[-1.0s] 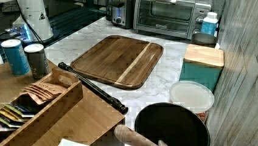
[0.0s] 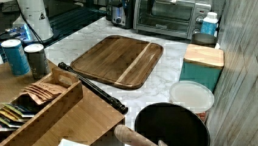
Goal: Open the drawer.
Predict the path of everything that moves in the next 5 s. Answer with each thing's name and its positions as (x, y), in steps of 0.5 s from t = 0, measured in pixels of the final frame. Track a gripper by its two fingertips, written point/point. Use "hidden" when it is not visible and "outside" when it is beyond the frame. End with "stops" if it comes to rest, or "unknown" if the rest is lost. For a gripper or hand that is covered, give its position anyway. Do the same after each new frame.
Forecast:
black robot gripper: outside outside (80, 66)/(110, 61) (80, 69)/(110, 64) (82, 73)/(111, 67) (85, 76)/(112, 71) (90, 81)/(115, 75) (87, 86)/(112, 81) (77, 88)/(104, 86) (79, 89)/(106, 87) (82, 90)/(108, 87)

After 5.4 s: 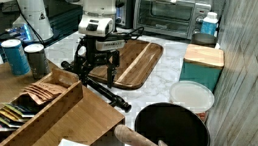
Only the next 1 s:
wooden drawer with black handle: (67, 104) (82, 94) (98, 84)
black robot gripper: (84, 91)/(110, 88) (98, 83)/(122, 81) (111, 74)/(134, 74)

